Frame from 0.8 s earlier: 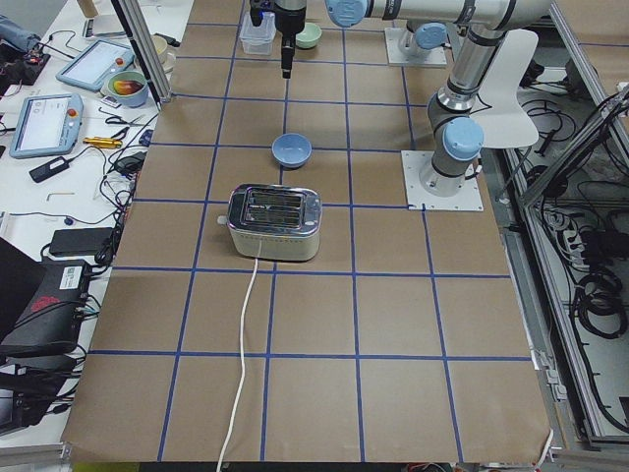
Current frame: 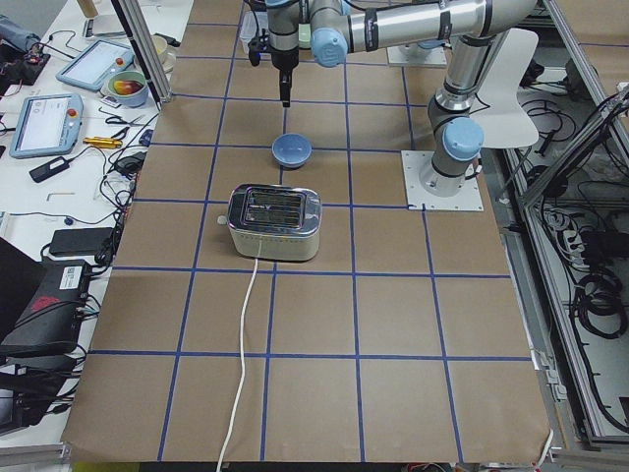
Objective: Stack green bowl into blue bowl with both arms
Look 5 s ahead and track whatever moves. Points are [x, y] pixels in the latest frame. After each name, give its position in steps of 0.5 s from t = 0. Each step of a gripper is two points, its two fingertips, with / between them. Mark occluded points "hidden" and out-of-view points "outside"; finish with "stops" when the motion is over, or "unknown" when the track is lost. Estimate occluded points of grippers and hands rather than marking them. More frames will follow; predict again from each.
blue bowl: [292, 150] [292, 150] [292, 150] [287, 135] [278, 104] [283, 94] stops
green bowl: [306, 35] [306, 35] [306, 35] [306, 35] hidden hidden hidden hidden hidden hidden [284, 71]
black robot gripper: [285, 107]/[286, 101] [288, 122]/[288, 117] [290, 138]/[291, 133] [287, 129]/[287, 125] [278, 96]/[278, 93] [283, 86]/[283, 83] [285, 81]/[285, 78] [281, 85]/[281, 79] [267, 84]/[268, 78] [274, 79]/[275, 73] [281, 73]/[282, 68]

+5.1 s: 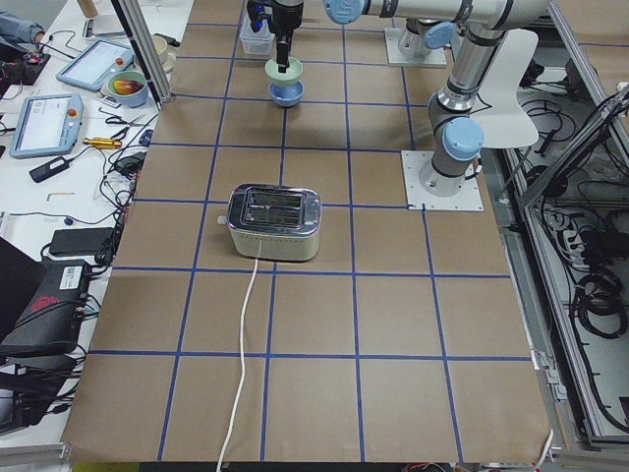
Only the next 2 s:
green bowl: [284, 71] [285, 76] [285, 80] [286, 85] [286, 86]

